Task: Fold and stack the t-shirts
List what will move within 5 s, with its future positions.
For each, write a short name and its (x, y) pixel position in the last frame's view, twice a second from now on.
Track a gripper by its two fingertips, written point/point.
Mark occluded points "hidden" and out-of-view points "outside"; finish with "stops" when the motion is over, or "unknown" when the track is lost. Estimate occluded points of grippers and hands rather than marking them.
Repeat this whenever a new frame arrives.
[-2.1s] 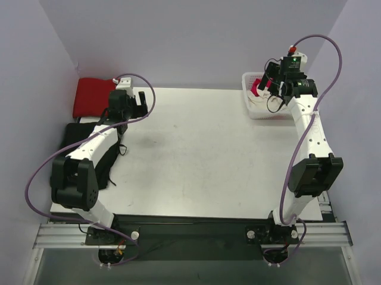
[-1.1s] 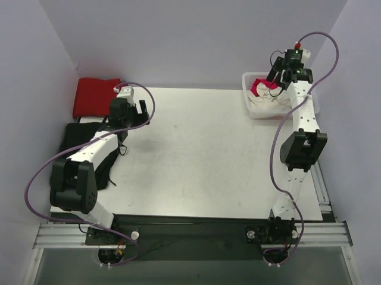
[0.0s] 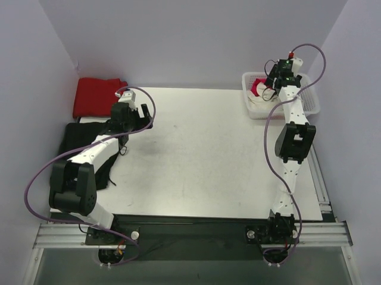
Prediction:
cream t-shirt: (272, 99) (272, 99) (272, 99) (273, 97) (274, 93) (267, 83) (228, 93) (191, 132) (212, 156) (221, 152) (221, 152)
robot's left gripper: (136, 121)/(152, 119) (138, 121)/(154, 119) (142, 119)/(158, 117) (145, 118)/(161, 117) (147, 117)/(164, 116) (148, 117)/(164, 117) (149, 118)/(165, 118) (146, 119)/(163, 119) (139, 131)/(157, 130) (159, 143)/(171, 143) (168, 145)/(178, 144)
robot's right gripper: (271, 85)/(286, 92) (280, 95)/(293, 101) (288, 99)/(290, 100) (279, 91)/(281, 92) (284, 58)/(286, 59) (289, 20)/(292, 21) (236, 23)/(240, 22) (210, 53)/(214, 52) (252, 122)/(255, 122) (248, 128)/(250, 129) (246, 131)/(248, 131)

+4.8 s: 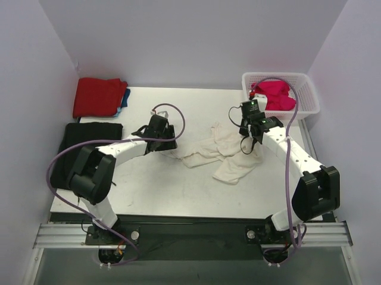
cream t-shirt: (221, 152) (221, 152) (221, 152) (221, 151) (203, 145) (192, 121) (187, 105) (190, 124) (195, 142) (196, 138) (196, 138)
robot's left gripper: (167, 147)/(177, 145) (166, 145)/(176, 144) (165, 146)/(174, 144) (171, 141)/(171, 141) (154, 123)/(154, 123) (124, 90)/(124, 90) (89, 64)/(89, 64) (92, 81)/(92, 81) (136, 117)/(136, 117) (141, 102)/(141, 102) (142, 104)/(142, 104)
robot's right gripper: (246, 130)/(248, 131) (246, 131)/(248, 132) (245, 132)/(247, 132) (247, 132)/(249, 132) (250, 128)/(252, 129) (258, 103)/(261, 103) (277, 90)/(280, 90) (268, 115)/(271, 116) (249, 106)/(254, 108) (239, 108)/(252, 111) (223, 158)/(234, 158)

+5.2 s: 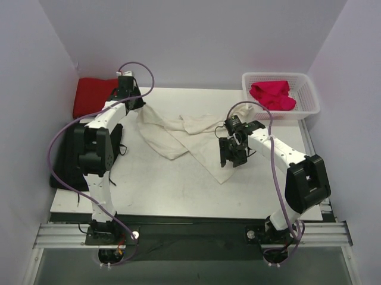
cream t-shirt: (196, 138) (196, 138) (196, 138) (196, 138) (195, 139) (196, 141) (203, 145) (206, 147) stops
robot's left gripper: (142, 104)/(142, 104) (143, 104)/(143, 104) (142, 104)/(142, 104) (140, 107)/(140, 107) (140, 110)/(140, 110) (136, 120)/(142, 119) (137, 131)/(146, 130) (133, 154)/(139, 152) (135, 159)/(141, 157) (133, 158)/(139, 155) (135, 153)/(141, 151)
robot's right gripper: (222, 166)/(233, 166) (218, 176)/(227, 175) (217, 178)/(226, 177) (219, 181)/(222, 180) (224, 180)/(226, 179) (256, 159)/(257, 159) (265, 161)/(267, 161) (266, 161)/(268, 161) (265, 161)/(266, 161) stops

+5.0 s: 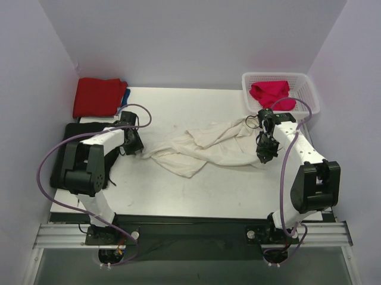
cream t-shirt: (207, 147) (207, 147) (205, 146) (202, 145) (199, 141) (193, 118) (185, 102) (173, 125) (184, 129) (189, 102) (175, 95)
robot's left gripper: (135, 153)/(141, 151) (133, 158)/(140, 156) (136, 157)/(140, 156) (139, 157)/(139, 157) (135, 113)/(135, 113) (109, 52)/(109, 52) (69, 29)/(69, 29) (46, 29)/(46, 29) (118, 36)/(118, 36) (105, 15)/(105, 15) (43, 32)/(43, 32)
robot's right gripper: (263, 162)/(265, 162) (263, 162)/(265, 163) (262, 162)/(264, 162) (262, 162)/(264, 163) (272, 116)/(274, 117) (290, 84)/(291, 85) (307, 87)/(309, 87) (303, 87)/(305, 88) (272, 74)/(273, 75) (292, 62)/(294, 63) (302, 80)/(304, 81)

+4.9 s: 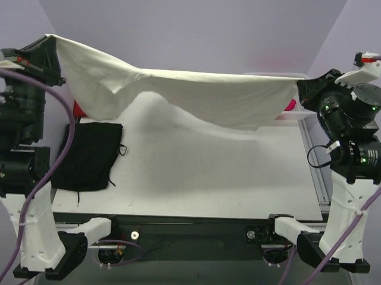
cream t-shirt: (176, 90) (170, 131) (193, 107) (211, 76) (184, 122) (189, 141) (190, 149) (192, 156) (192, 161) stops
robot's left gripper: (53, 34)/(53, 34) (62, 16)/(62, 16) (111, 19)/(111, 19) (103, 23)/(103, 23) (109, 150)/(109, 150) (111, 170)/(111, 170) (115, 183)/(115, 183) (118, 193)/(118, 193) (118, 191)/(123, 186) (129, 169)/(134, 165) (143, 141)/(147, 139)
robot's right gripper: (301, 80)/(303, 81) (296, 64)/(298, 65) (279, 59)/(280, 59) (294, 64)/(295, 65) (252, 156)/(253, 157) (267, 175)/(268, 176) (267, 188)/(269, 189) (270, 199)/(272, 201) (275, 191)/(283, 199) (263, 156)/(272, 161) (242, 134)/(249, 137)

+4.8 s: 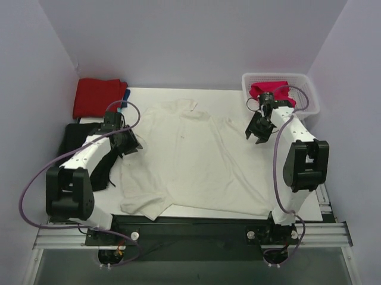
robot's left gripper: (138, 150)/(142, 147) (150, 133)/(154, 131) (144, 128)/(148, 126) (129, 136)/(131, 135) (124, 141)/(126, 140) (123, 144)/(125, 143) (130, 140)/(132, 139) (140, 111)/(144, 109) (150, 107)/(154, 105) (150, 112)/(153, 111) (152, 116)/(152, 116)
robot's right gripper: (248, 138)/(256, 142) (237, 135)/(245, 138) (238, 130)/(245, 133) (238, 133)/(245, 136) (238, 134)/(246, 137) (249, 139)/(256, 142) (252, 135)/(259, 138) (228, 122)/(236, 124) (225, 127)/(233, 129) (226, 129)/(234, 130) (226, 134)/(234, 135)

